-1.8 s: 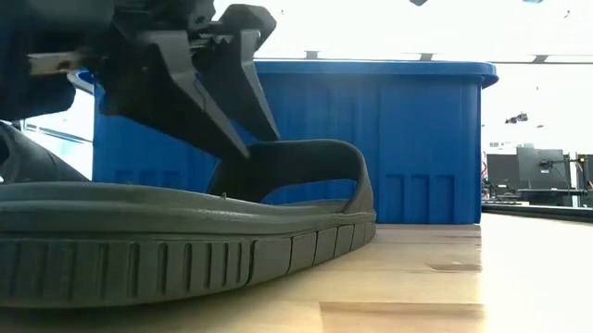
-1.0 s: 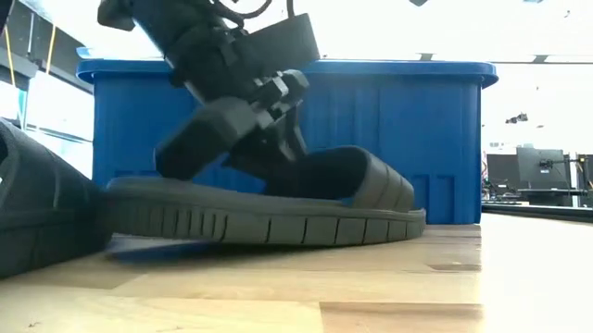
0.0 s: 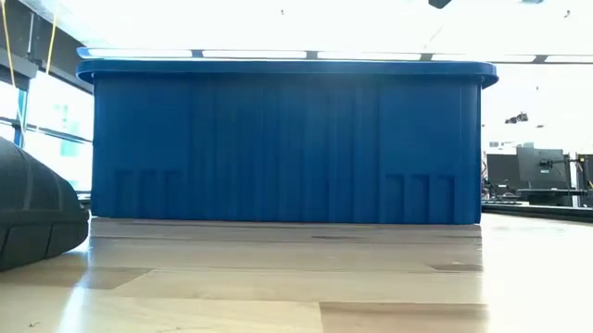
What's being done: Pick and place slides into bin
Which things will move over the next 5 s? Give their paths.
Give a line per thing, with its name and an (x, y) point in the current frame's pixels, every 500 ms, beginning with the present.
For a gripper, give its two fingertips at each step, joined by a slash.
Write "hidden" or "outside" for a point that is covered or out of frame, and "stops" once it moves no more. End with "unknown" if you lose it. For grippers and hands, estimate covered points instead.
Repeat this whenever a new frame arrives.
dark slide sandal: (33, 207) (33, 207) (33, 207) (33, 207) (33, 207) (33, 207) (33, 207) (34, 210) (41, 222) (69, 230) (156, 48)
left gripper: outside (221, 139)/(232, 137) (228, 151)/(240, 149) (230, 146)/(243, 143) (230, 101)/(240, 100) outside outside outside outside outside outside
right gripper: (439, 8)/(431, 4) (434, 7)/(426, 2) (439, 11)/(431, 6) (461, 31)/(451, 26) (454, 48)/(443, 42) (317, 41)/(304, 26) (139, 59)/(116, 40) outside outside (102, 180)/(93, 162) outside

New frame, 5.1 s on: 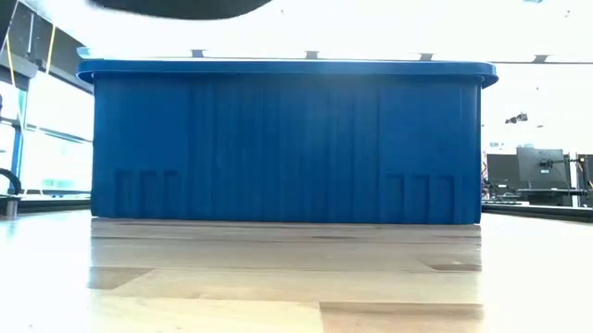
right gripper: outside outside (338, 102)/(329, 96) (340, 125)/(330, 120) (359, 148)/(347, 144) (391, 100)/(382, 96) (373, 6)/(367, 3) outside (364, 7)/(357, 3) (349, 30)/(344, 26) (347, 40)/(341, 36)

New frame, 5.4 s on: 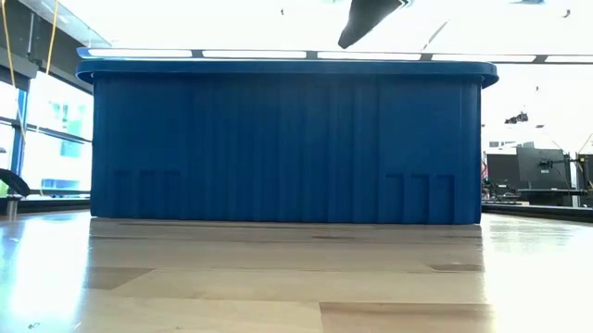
left gripper: outside outside outside outside outside (242, 134)/(254, 132) (248, 146)/(260, 143) (260, 150)/(271, 147) (279, 143)/(290, 141) (298, 137)/(308, 134) (302, 124)/(311, 122)
right gripper: (345, 48)/(338, 43) (345, 48)/(338, 43) (345, 48)/(338, 43) (375, 33)/(369, 24) outside outside outside outside outside outside outside

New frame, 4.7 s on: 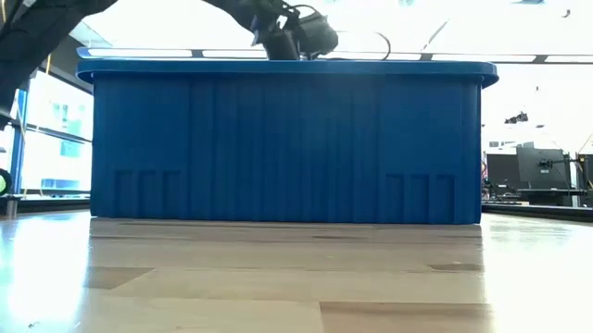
left gripper: (306, 134)/(315, 131) (294, 107)/(303, 105) (271, 53)/(276, 51) outside outside outside (113, 36)/(110, 20) (130, 46)/(122, 31) (120, 27)/(108, 20) (123, 50)/(110, 43) (121, 50)/(108, 43)
right gripper: outside outside (458, 9)/(448, 4) outside outside outside (485, 9)/(483, 5) (488, 31)/(487, 26) (490, 27)/(488, 22) (492, 27)/(490, 22) (493, 33)/(491, 28)

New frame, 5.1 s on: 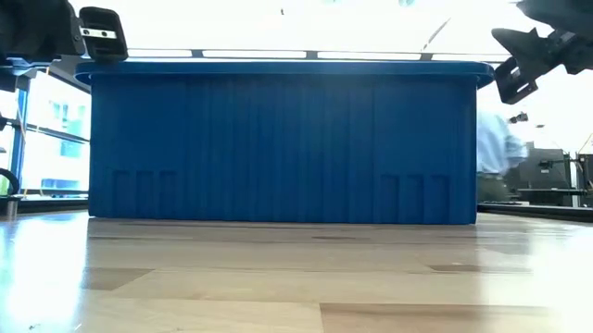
left gripper: (120, 50)/(107, 43) (116, 50)/(103, 43) (85, 51)/(72, 45) (100, 81)/(89, 76) (107, 85)/(96, 79) stops
right gripper: (493, 34)/(491, 30) (493, 34)/(491, 30) (493, 38)/(491, 33) (493, 53)/(491, 47) (510, 80)/(508, 74) (522, 93)/(519, 86) stops

